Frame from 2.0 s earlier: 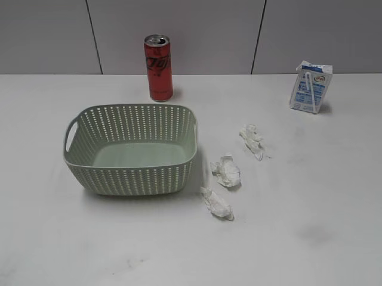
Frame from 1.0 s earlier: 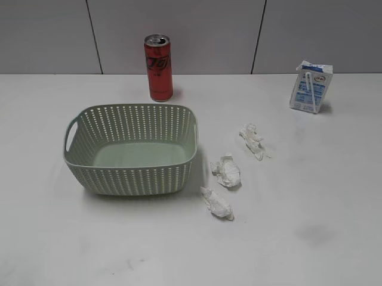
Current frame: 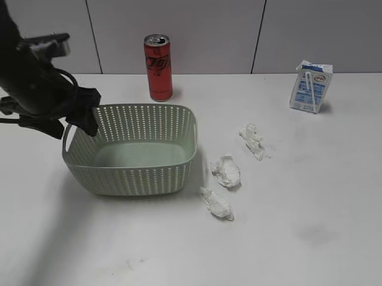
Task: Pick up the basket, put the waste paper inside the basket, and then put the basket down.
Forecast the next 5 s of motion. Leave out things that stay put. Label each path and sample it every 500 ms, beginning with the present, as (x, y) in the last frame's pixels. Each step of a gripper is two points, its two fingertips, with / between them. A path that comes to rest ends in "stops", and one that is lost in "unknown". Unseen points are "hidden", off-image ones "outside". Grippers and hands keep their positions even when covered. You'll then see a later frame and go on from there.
green perforated plastic basket: (131, 149) (131, 149) (131, 149) (122, 141) (108, 127) (89, 113) (80, 114) (81, 126) (82, 136) stops
twisted crumpled white paper: (252, 141) (252, 141) (252, 141) (252, 141) (252, 141) (252, 141) (252, 141) (252, 141) (253, 141) (214, 79) (164, 75)
robot's left gripper: (65, 134)/(94, 135) (73, 144)/(86, 144) (75, 144)/(84, 144) (75, 152)/(85, 152) (62, 142)/(62, 142) (15, 100)/(15, 100) (18, 131)/(18, 131) (20, 138)/(20, 138) stops
robot's right gripper: outside outside outside outside outside outside (312, 118)/(339, 113) (245, 123)/(266, 119) (244, 140)/(256, 137) (225, 75)/(226, 75) (113, 72)/(113, 71)

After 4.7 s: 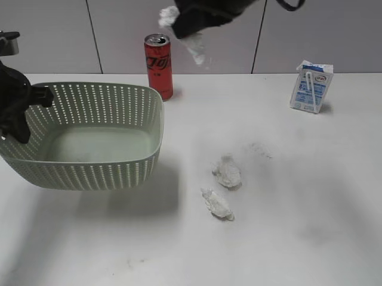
green perforated plastic basket: (82, 135) (82, 135) (77, 136) (71, 136) (71, 134) (72, 134) (73, 136) (74, 138) stops
twisted crumpled white paper: (183, 35) (149, 107) (128, 147) (124, 148) (125, 146) (127, 146) (128, 147) (130, 148) stops
round crumpled white paper: (227, 172) (227, 172) (227, 172) (227, 172) (228, 172) (232, 173) (197, 164) (145, 151) (103, 138) stops
robot's left gripper: (22, 137)/(22, 137) (22, 137)/(22, 137) (20, 137)/(20, 137) (7, 134)/(7, 134) (8, 134)/(8, 134) (11, 135)/(11, 135) (11, 134)/(11, 134) (15, 138)/(15, 138) (14, 141)/(14, 141) stops
robot's right gripper: (170, 32)/(170, 32) (108, 103)/(120, 95) (182, 72)/(210, 52) (229, 134)/(255, 125) (215, 170)/(237, 160) (223, 174)/(234, 169) (201, 114)/(203, 114) (81, 69)/(93, 64) (131, 51)/(161, 36) (217, 186)/(241, 170) (194, 191)/(215, 170)

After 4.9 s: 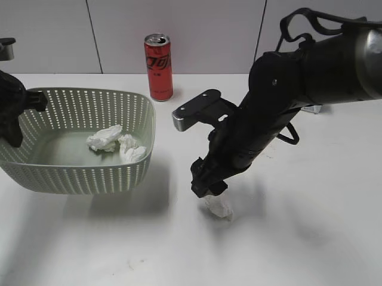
green perforated plastic basket: (75, 140) (75, 140) (75, 139) (77, 138) (82, 136) (91, 137) (104, 141) (112, 146) (118, 150) stops
twisted crumpled white paper: (131, 150) (131, 150) (132, 149) (134, 146) (139, 144) (148, 145) (158, 150) (161, 154) (164, 157) stops
round crumpled white paper: (104, 138) (104, 138) (105, 137) (107, 135) (112, 133) (122, 134) (133, 138) (138, 144) (141, 148) stops
oblong crumpled white paper: (217, 204) (219, 204) (218, 173) (174, 92) (111, 37) (97, 74) hidden hidden hidden hidden hidden
robot's left gripper: (14, 141)/(14, 141) (14, 141)/(14, 141) (14, 141)/(14, 141) (17, 138)/(17, 138) (22, 139)/(22, 139) (39, 139)/(39, 139) (55, 145)/(55, 145) (67, 153)/(67, 153) (42, 139)/(78, 139) outside outside
robot's right gripper: (197, 190)/(219, 170) (204, 207)/(220, 192) (217, 200)/(219, 198) (173, 55)/(175, 54) (98, 57)/(101, 56) (76, 95)/(110, 67) (196, 65)/(225, 55) (364, 69)/outside outside outside outside

